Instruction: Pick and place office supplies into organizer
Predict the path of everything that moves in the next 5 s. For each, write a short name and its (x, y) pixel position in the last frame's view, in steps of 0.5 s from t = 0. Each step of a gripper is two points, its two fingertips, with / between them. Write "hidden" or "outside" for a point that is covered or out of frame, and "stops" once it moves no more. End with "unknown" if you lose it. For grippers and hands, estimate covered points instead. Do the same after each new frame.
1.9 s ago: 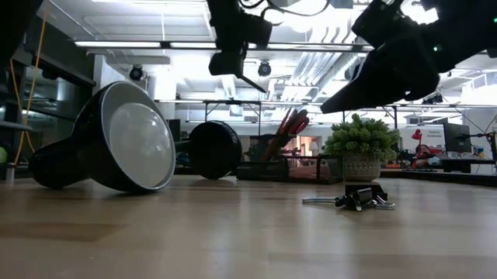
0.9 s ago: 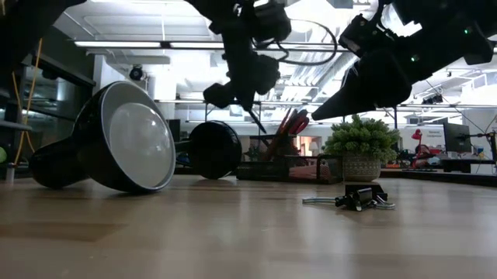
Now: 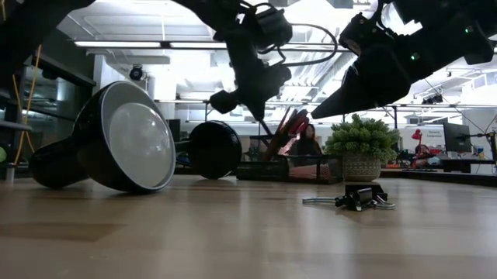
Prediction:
black pen: (268, 132) (268, 146) (269, 150) stops
robot's left gripper: (258, 118)/(258, 118) (258, 131)/(258, 131) (264, 127)/(258, 130) (260, 114)/(251, 119) (252, 69)/(249, 77) (248, 55)/(250, 58) (236, 51)/(240, 54) (200, 44)/(204, 41) (168, 51)/(168, 49) (163, 63)/(163, 63) (163, 63)/(163, 63)
robot's right gripper: (311, 116)/(312, 116) (310, 114)/(311, 115) (310, 114)/(311, 115) (311, 116)/(311, 116) (311, 114)/(312, 114) (321, 116)/(320, 117) (379, 133)/(358, 131) (411, 139)/(378, 132) (420, 196)/(386, 190) (403, 191)/(373, 186) (371, 185)/(342, 177)

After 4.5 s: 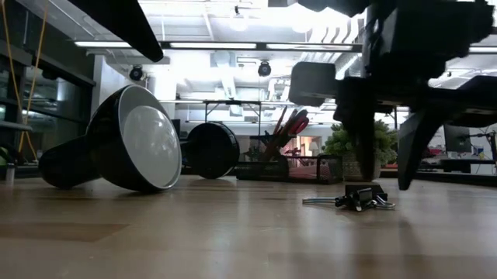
black binder clip: (367, 197) (363, 197) (360, 197) (356, 195) (353, 187) (316, 158) (272, 123) (259, 121) (263, 129) (263, 133) (264, 142)
binder clip with long silver handles: (343, 197) (340, 197) (336, 198) (328, 199) (315, 199) (312, 199) stops
robot's right gripper: (403, 191)/(373, 186) (371, 185)/(342, 177) (365, 210)/(338, 203) (365, 211)/(363, 211) (355, 206)/(354, 206) (303, 159)/(303, 159) (265, 116)/(265, 116) (250, 116)/(250, 116) (258, 123)/(258, 123) (260, 130)/(260, 129) (260, 136)/(260, 136)

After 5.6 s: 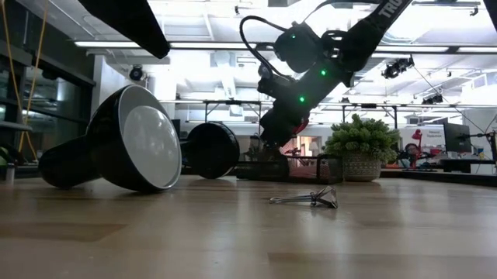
black binder clip: (264, 153) (262, 162) (262, 168) stops
binder clip with long silver handles: (311, 198) (311, 198) (311, 198) (311, 198) (311, 198) (311, 198) (311, 198) (312, 198) (302, 184) (277, 143) (267, 133)
robot's right gripper: (263, 141)/(263, 141) (262, 145)/(265, 141) (258, 141)/(260, 138) (250, 117)/(252, 113) (277, 134)/(275, 134) (291, 162)/(289, 162) (292, 178)/(290, 178) (298, 211)/(296, 209) (294, 200)/(294, 200) (269, 129)/(269, 129) (263, 124)/(263, 124)

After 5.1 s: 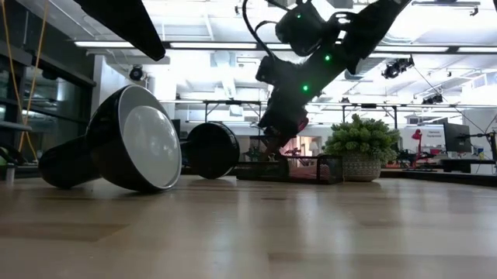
binder clip with long silver handles: (266, 133) (269, 146) (271, 160) (270, 166) stops
robot's left gripper: (164, 62)/(165, 61) (164, 63)/(164, 61) (164, 63)/(164, 61) (164, 63)/(165, 61) (165, 69)/(166, 71) (191, 50)/(193, 52) (196, 49)/(196, 49) (177, 43)/(177, 43) (153, 47)/(153, 47) (139, 39)/(139, 39) (126, 40)/(126, 40)
robot's right gripper: (260, 125)/(260, 125) (256, 140)/(256, 140) (261, 140)/(261, 140) (264, 147)/(265, 141) (269, 125)/(269, 124) (289, 114)/(289, 114) (292, 130)/(292, 130) (291, 129)/(291, 129) (289, 127)/(289, 127) (289, 127)/(289, 127) (307, 151)/(307, 151)

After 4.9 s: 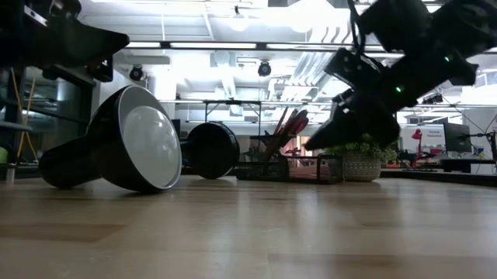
robot's left gripper: (128, 38)/(128, 38) (119, 46)/(119, 46) (122, 56)/(122, 56) stops
robot's right gripper: (303, 146)/(303, 146) (307, 148)/(307, 148) (324, 149)/(324, 149) (350, 132)/(350, 132) (371, 132)/(371, 132) (398, 107)/(398, 107) (402, 100)/(402, 100) (400, 92)/(400, 92) (398, 59)/(398, 59) stops

